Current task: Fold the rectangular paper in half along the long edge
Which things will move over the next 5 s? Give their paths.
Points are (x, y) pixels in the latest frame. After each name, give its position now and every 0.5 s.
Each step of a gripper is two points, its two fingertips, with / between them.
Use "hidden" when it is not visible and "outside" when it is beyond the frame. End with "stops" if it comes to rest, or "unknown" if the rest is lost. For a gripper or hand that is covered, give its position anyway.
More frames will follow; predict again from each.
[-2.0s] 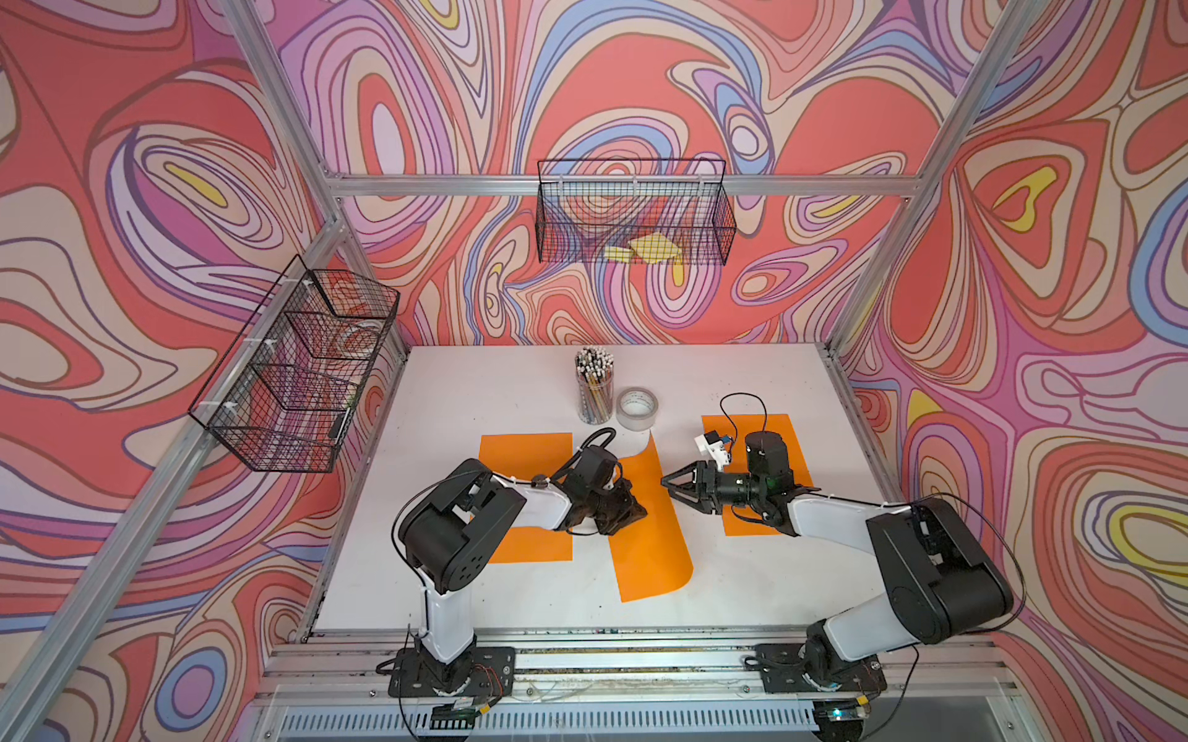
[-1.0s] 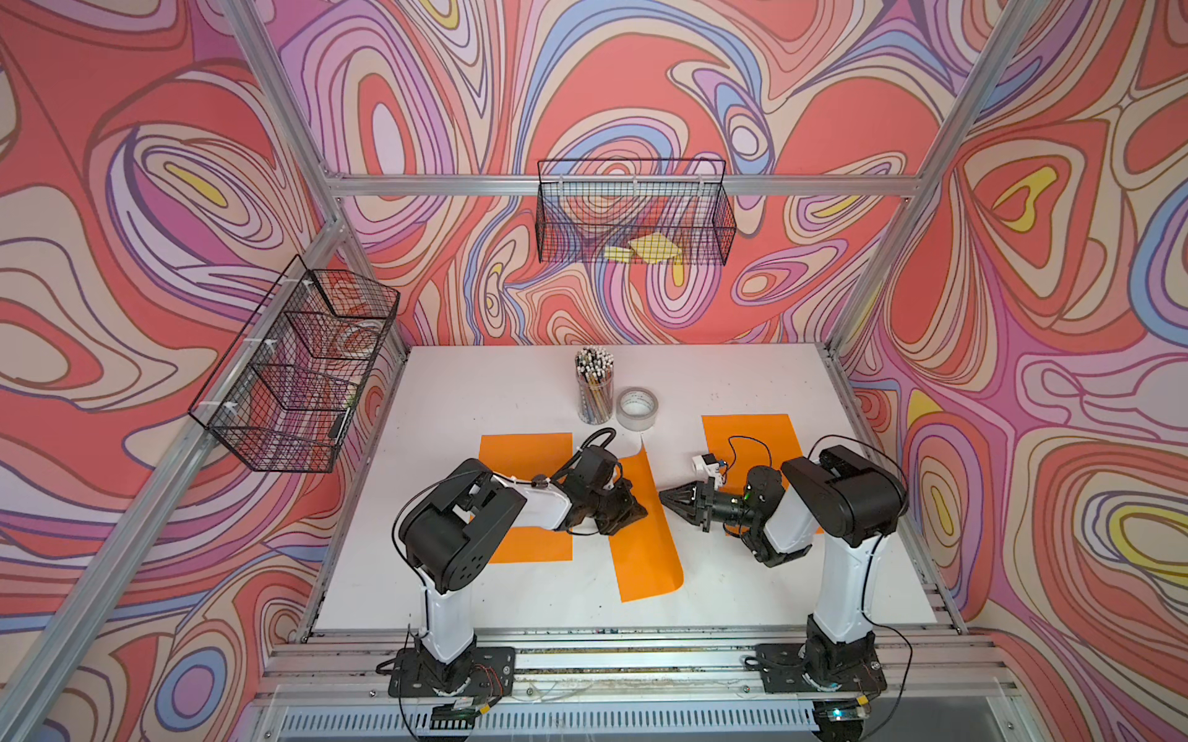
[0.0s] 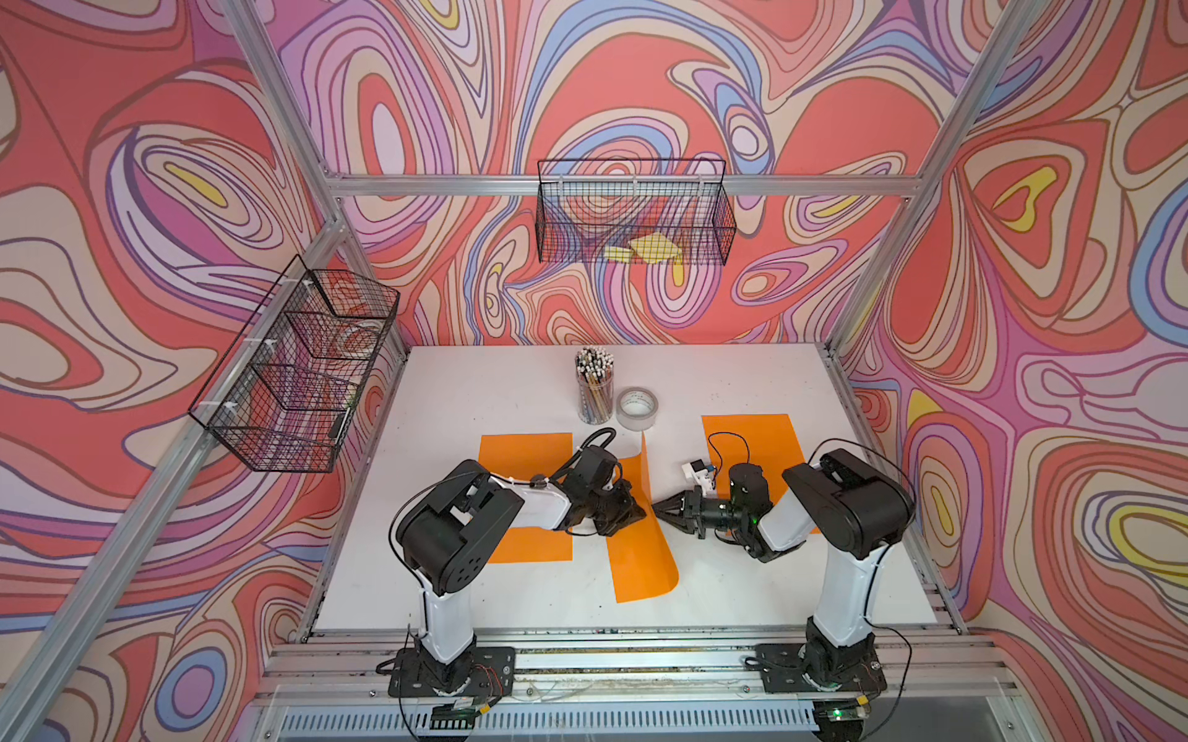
orange paper sheet: (635, 521) (631, 521) (633, 523) (629, 525) (629, 525) (629, 525) (623, 523) (616, 522) (611, 519) stops
robot's left gripper: (645, 516)/(645, 516) (645, 516)/(645, 516) (640, 518)/(641, 517) (628, 513)/(631, 509) (588, 511)/(591, 509) (586, 540)/(587, 540) stops
robot's right gripper: (652, 508)/(653, 512) (648, 516)/(651, 519) (650, 519)/(653, 522) (651, 522)/(654, 525) (651, 521)/(654, 524) (651, 521)/(654, 523) (652, 506)/(655, 508) (636, 501)/(639, 503) (625, 503)/(629, 505) (619, 507)/(623, 509) (619, 511)/(623, 513)

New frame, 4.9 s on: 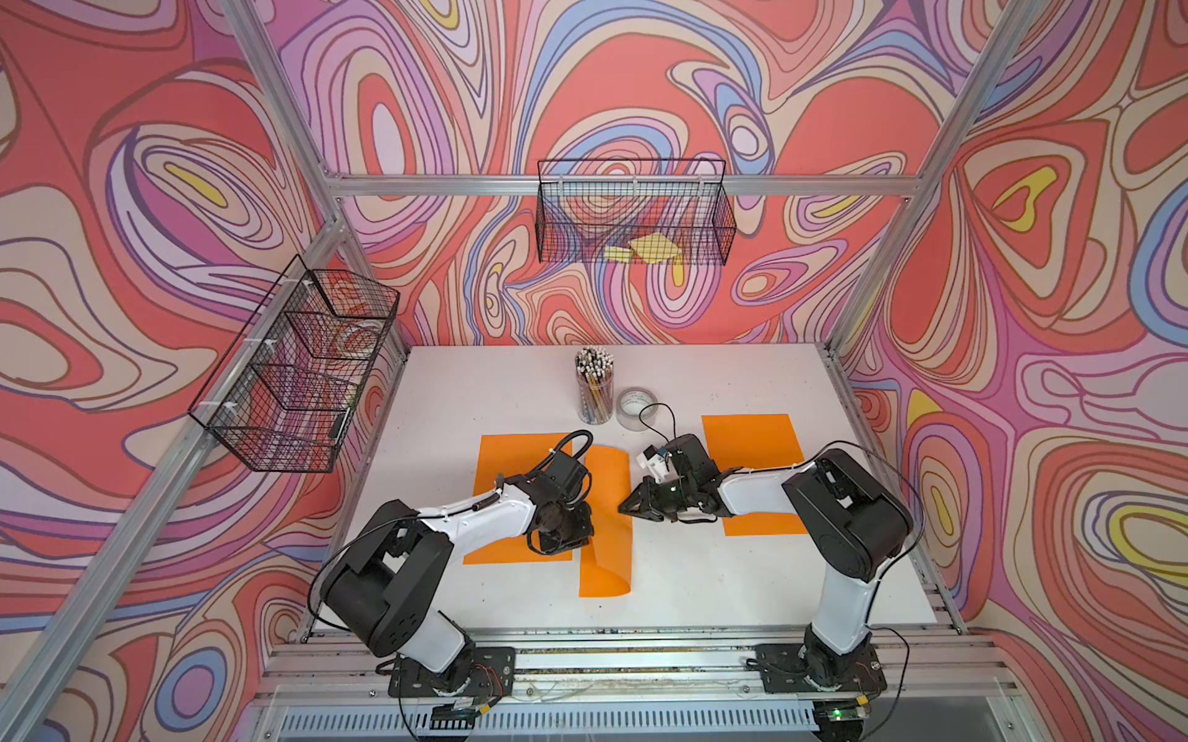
robot's left gripper: (587, 542)/(587, 542) (575, 534)/(575, 534) (557, 524)/(557, 524) (578, 493)/(578, 493) (582, 511)/(582, 511) stops
robot's right gripper: (619, 509)/(623, 511) (618, 512)/(622, 514) (617, 511)/(620, 513) (616, 512)/(619, 513) (615, 512)/(619, 514) (614, 511)/(619, 514) (631, 505)/(640, 510) (638, 496)/(648, 502) (616, 500)/(623, 504) (620, 502)/(623, 504) (619, 486)/(624, 489)

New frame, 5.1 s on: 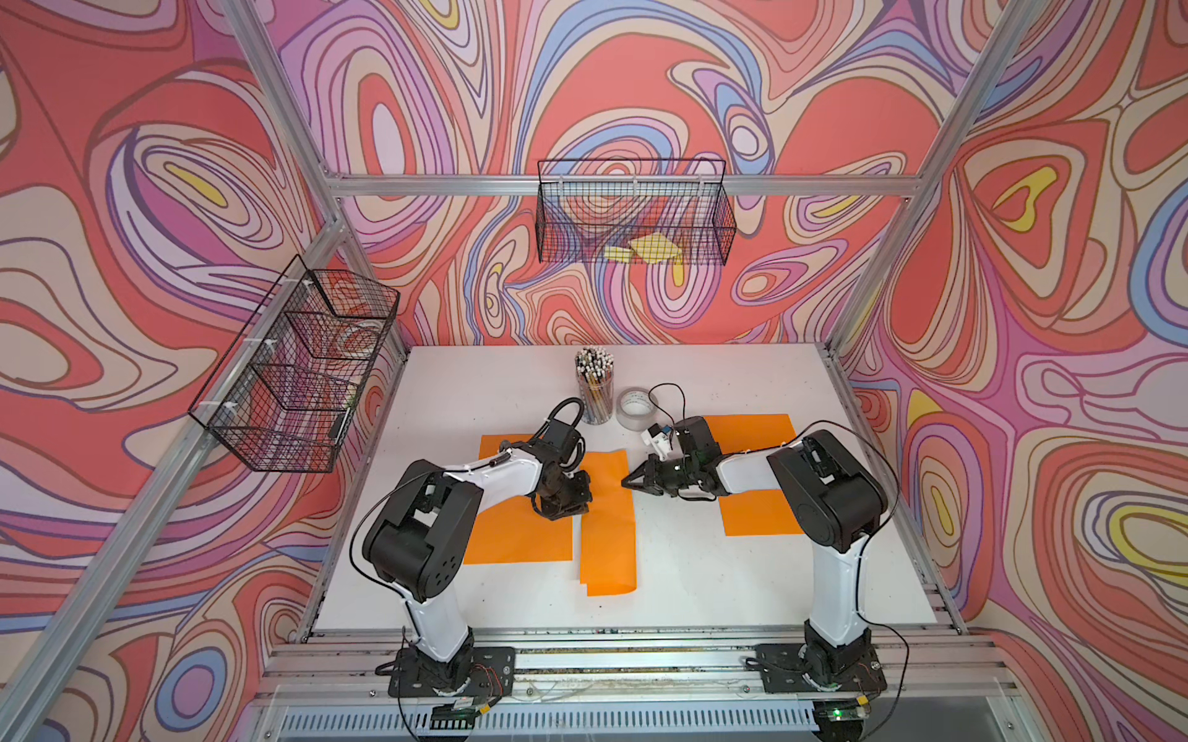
robot's right gripper: (623, 483)/(624, 483) (622, 473)/(623, 473) (616, 460)/(623, 463) (613, 457)/(618, 460) (614, 457)/(615, 457) (620, 478)/(624, 481) (626, 509)/(629, 512) (634, 523)/(635, 525) (637, 528)/(638, 529) (638, 536)/(641, 539) (639, 543)/(640, 544)

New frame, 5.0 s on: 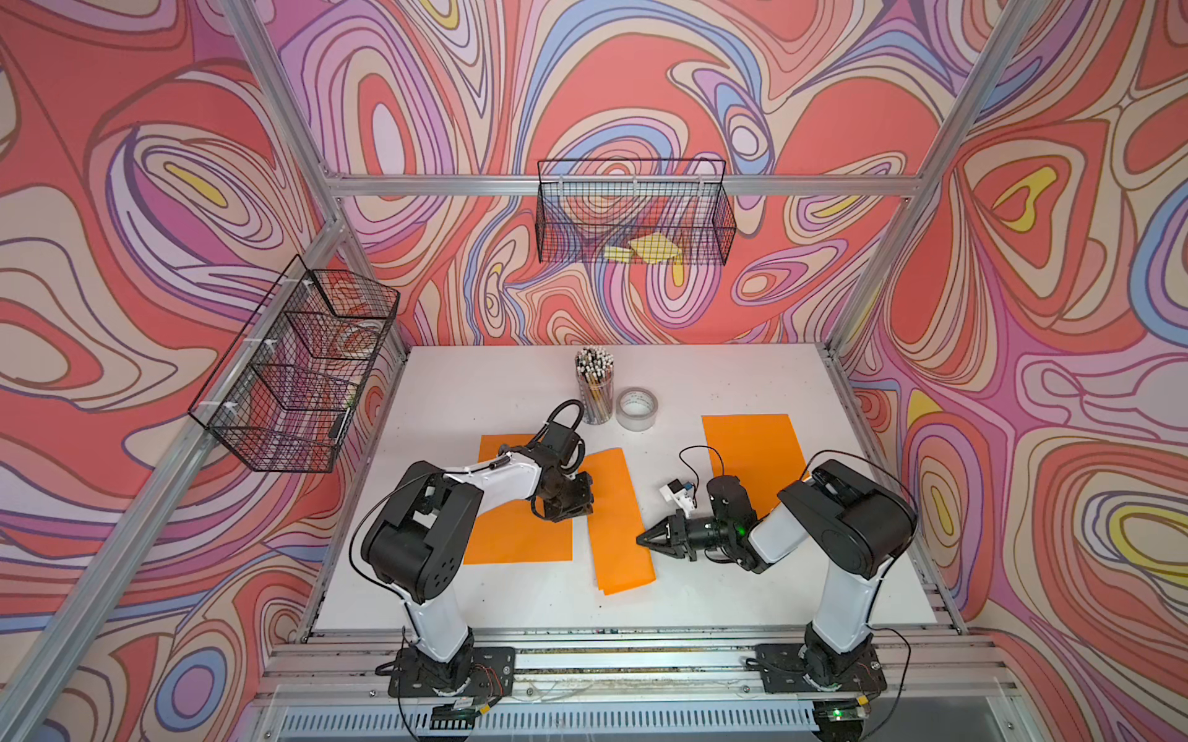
robot's left gripper: (590, 514)/(590, 514) (592, 514)/(592, 514) (592, 514)/(592, 514) (593, 514)/(593, 514) (594, 514)/(594, 514) (587, 515)/(595, 512) (562, 494)/(587, 484) (597, 522)/(599, 521) (594, 519)/(595, 519) (544, 489)/(555, 484) (476, 464)/(505, 451)
robot's right gripper: (638, 542)/(639, 544) (639, 545)/(641, 549) (640, 563)/(640, 563) (642, 565)/(645, 569) (645, 572)/(648, 577) (649, 579)/(649, 580) (644, 574)/(644, 574) (638, 566)/(638, 567) (639, 558)/(639, 559) (640, 521)/(651, 531) (699, 483)/(728, 495)

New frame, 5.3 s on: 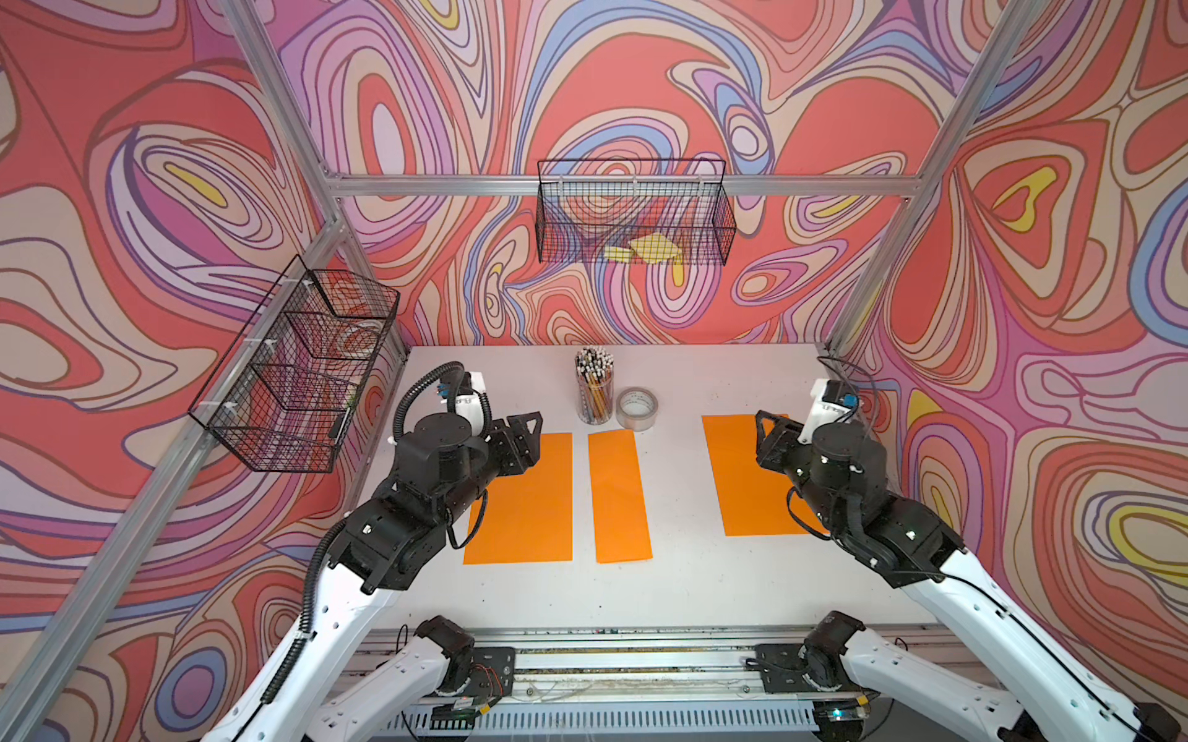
orange paper sheet: (763, 473) (763, 473) (763, 473) (761, 473) (746, 472) (720, 473) (700, 477) (700, 477) (700, 477) (694, 471) (691, 469)
robot's left gripper: (506, 421)/(540, 415) (552, 397)/(594, 398) (568, 417)/(608, 417) (574, 435)/(613, 434) (575, 441)/(613, 438) (573, 450)/(611, 445) (625, 453)/(653, 451) (673, 445)/(678, 445) (675, 471)/(675, 471) stops
robot's right gripper: (761, 413)/(778, 419) (816, 398)/(854, 417) (805, 426)/(833, 458) (795, 446)/(821, 477) (782, 443)/(807, 472) (737, 455)/(764, 479) (722, 486)/(753, 509) (722, 485)/(753, 509) (717, 477)/(747, 500) (710, 466)/(737, 487) (705, 465)/(729, 487)

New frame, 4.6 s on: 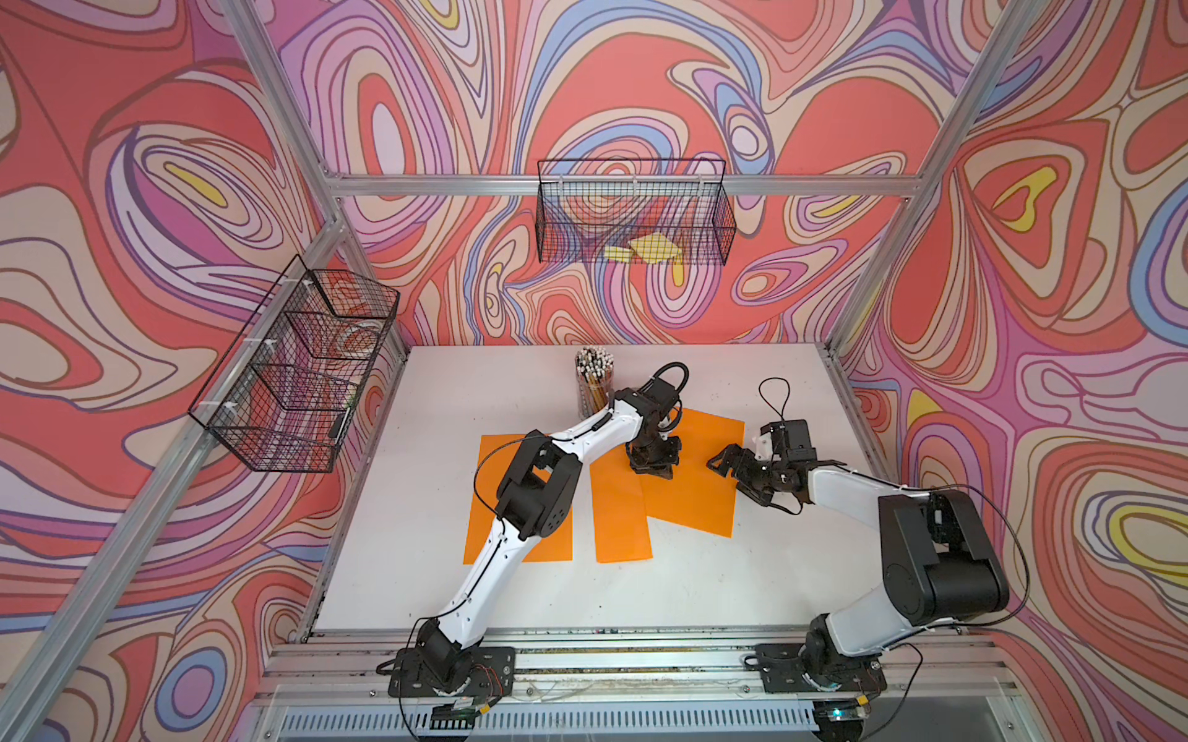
orange paper sheet: (692, 469) (690, 469) (688, 466) (685, 463) (685, 462) (685, 471) (687, 469) (690, 470) (696, 478) (707, 485) (712, 505)
robot's left gripper: (673, 477)/(673, 477) (671, 477)/(671, 477) (669, 477)/(669, 477) (669, 477)/(669, 477) (668, 477)/(668, 477) (661, 478)/(662, 478) (661, 478)/(661, 478) (659, 479)/(659, 479) (637, 479)/(665, 474) (607, 490)/(636, 483) (612, 490)/(639, 480)
robot's right gripper: (709, 465)/(736, 486) (705, 465)/(728, 488) (697, 468)/(712, 494) (683, 465)/(696, 490) (682, 463)/(694, 487) (696, 429)/(710, 451) (703, 459)/(712, 472) (708, 481)/(708, 481) (718, 478)/(719, 478) (734, 485)/(735, 485) (742, 513)/(742, 514)

